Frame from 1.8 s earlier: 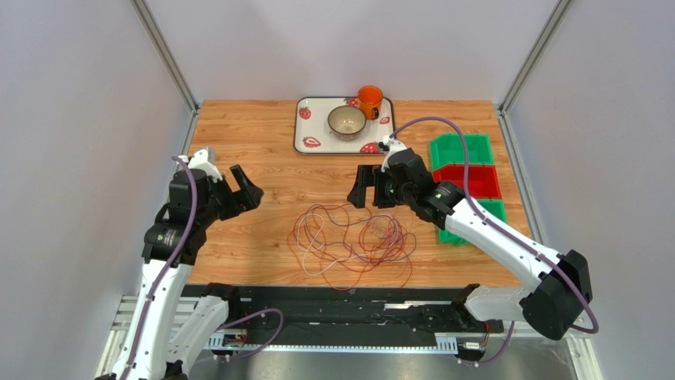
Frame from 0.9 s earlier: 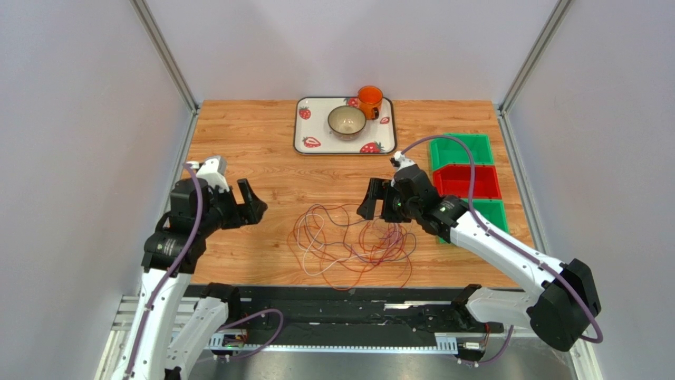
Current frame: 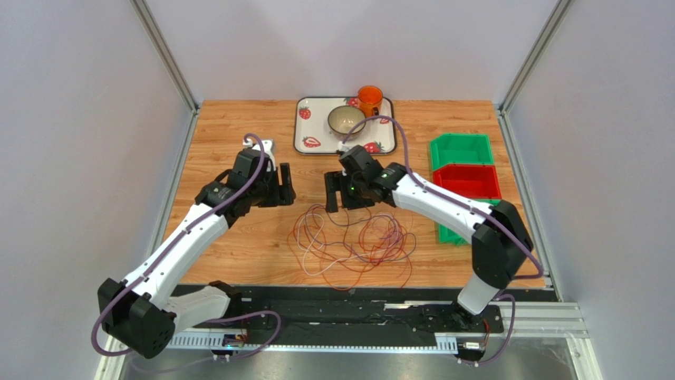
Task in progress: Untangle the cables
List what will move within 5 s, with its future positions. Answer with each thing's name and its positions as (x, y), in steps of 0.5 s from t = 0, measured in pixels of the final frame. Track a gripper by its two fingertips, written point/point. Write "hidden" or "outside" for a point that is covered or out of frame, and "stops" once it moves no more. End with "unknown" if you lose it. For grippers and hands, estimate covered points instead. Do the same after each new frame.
blue cable: (369, 234) (369, 234) (369, 234) (369, 234) (369, 233) (371, 233) (376, 233) (385, 232) stops
robot's left gripper: (272, 197)/(295, 196) (240, 209)/(265, 209) (245, 211)/(268, 212) (246, 211)/(269, 213) (247, 211)/(269, 213) (261, 213)/(279, 214) (298, 227)/(317, 228) (335, 243)/(353, 247) (346, 241)/(361, 245) (346, 249)/(360, 259) (363, 258)/(363, 258)
robot's right gripper: (327, 211)/(351, 207) (302, 212)/(323, 210) (296, 209)/(314, 211) (298, 208)/(311, 209) (306, 208)/(306, 208) (311, 203)/(311, 203) (351, 197)/(351, 197) (394, 192)/(394, 192) (401, 190)/(401, 190) (397, 189)/(397, 189) (396, 187)/(396, 187)

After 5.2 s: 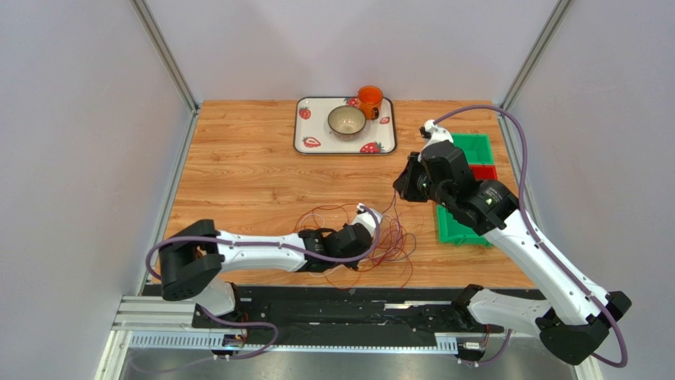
blue cable: (387, 230) (351, 185) (380, 129) (470, 71) (473, 127) (483, 110) (478, 115) (472, 124) (468, 123) (465, 133) (463, 145)
red cable: (360, 239) (348, 233) stops
orange cable: (347, 250) (332, 245) (332, 250) stops
white cable: (328, 246) (314, 238) (313, 237) stops
pink cable: (386, 239) (347, 219) (346, 221) (344, 225) stops
robot's left gripper: (360, 252)/(360, 252) (296, 201)/(296, 201) (296, 239)/(296, 239) (315, 254)/(315, 254) (298, 196)/(330, 206) (217, 218)/(252, 225) (224, 222)/(255, 228) stops
robot's right gripper: (395, 184)/(395, 184) (370, 111)/(370, 111) (370, 58)/(370, 58) (503, 17)/(503, 17) (480, 61)/(480, 61) (494, 60)/(494, 60) (500, 48)/(500, 48) (492, 47)/(492, 47) (491, 46)/(491, 46) (490, 56)/(490, 56) (479, 87)/(479, 87)

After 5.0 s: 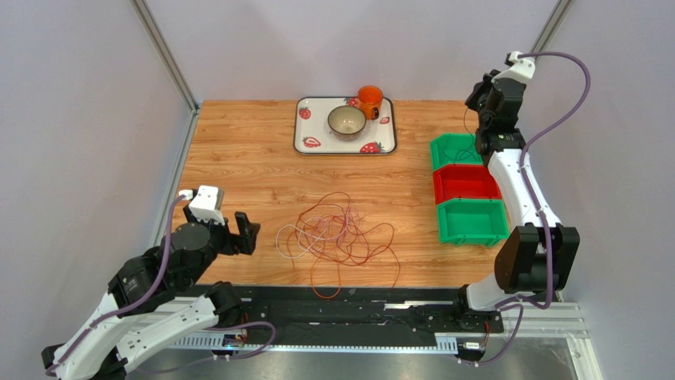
robot's right gripper: (478, 85)/(478, 85) (473, 88)/(473, 88) (466, 99)/(466, 99) (471, 125)/(471, 125) (481, 126)/(481, 126) (470, 140)/(470, 140) (482, 144)/(482, 144) (482, 149)/(482, 149) (466, 153)/(466, 153) (465, 153)/(467, 153) (471, 138)/(473, 138)

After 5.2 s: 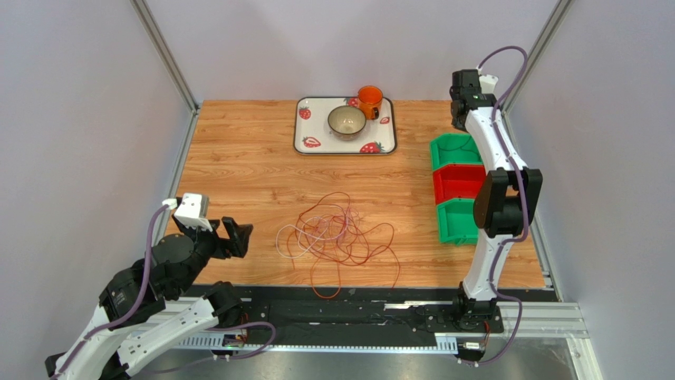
pink cable: (340, 225) (340, 225) (340, 225) (340, 225) (339, 223) (336, 217) (323, 217) (318, 226) stops
robot's left gripper: (220, 220)/(251, 224) (223, 219)/(254, 224) (256, 213)/(284, 222) (308, 211)/(332, 220) (334, 207)/(342, 211) (336, 184)/(336, 184) (312, 190)/(312, 190) (298, 213)/(298, 213) (300, 220)/(300, 220) stops
robot's right gripper: (470, 130)/(472, 131) (426, 150)/(430, 151) (388, 198)/(396, 199) (374, 210)/(382, 211) (375, 229)/(384, 229) (371, 224)/(381, 224) (362, 226)/(373, 225) (353, 230)/(364, 228) (347, 224)/(357, 220) (350, 225)/(356, 222) (352, 225)/(352, 225)

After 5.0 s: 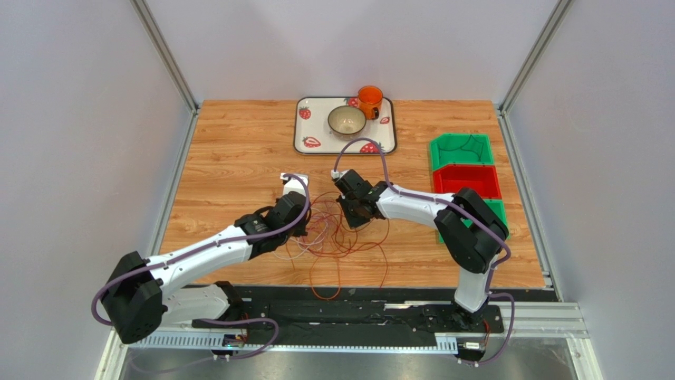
red cable: (340, 231) (344, 219) (352, 193) (358, 174) (361, 166) (361, 159) (380, 152) (411, 142) (429, 143) (437, 142) (448, 140)
orange cable: (327, 251) (326, 248) (327, 242) (334, 239) (342, 238) stops
white cable: (306, 235) (309, 230) (315, 222) (317, 222) (316, 229) stops
pink cable: (320, 228) (324, 215) (331, 194) (341, 192) (353, 205) stops
robot's left gripper: (301, 220)/(301, 220) (301, 223)/(301, 223) (303, 222)/(303, 222) (303, 223)/(303, 223) (294, 213)/(317, 217) (324, 208)/(345, 221) (364, 204)/(384, 219) (357, 221)/(374, 233) (347, 198)/(361, 204) (319, 189)/(344, 195) (273, 202)/(302, 210)
robot's right gripper: (352, 225)/(352, 225) (354, 203)/(354, 203) (373, 121)/(373, 121) (417, 49)/(417, 49) (385, 97)/(385, 97) (385, 99)/(385, 99) (407, 91)/(407, 91) (453, 80)/(453, 80) (471, 88)/(471, 88) (478, 92)/(478, 92) (484, 85)/(484, 85)

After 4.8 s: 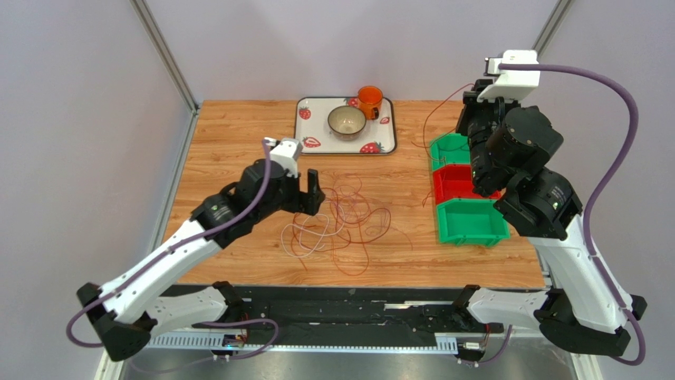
red cable: (443, 141) (459, 137) (476, 158) (475, 163) (472, 172) (470, 177) (468, 176) (468, 182) (467, 183) (469, 180) (471, 175)
robot's left gripper: (295, 188)/(323, 195) (241, 222)/(269, 229) (242, 228)/(269, 234) stops
robot's right gripper: (476, 89)/(476, 89) (510, 74)/(510, 74) (535, 89)/(535, 89) (521, 112)/(521, 112) (509, 138)/(509, 138) (492, 146)/(492, 146) (499, 146)/(499, 146) (492, 157)/(492, 157) (488, 169)/(488, 169) (488, 170)/(488, 170) (518, 150)/(518, 150)

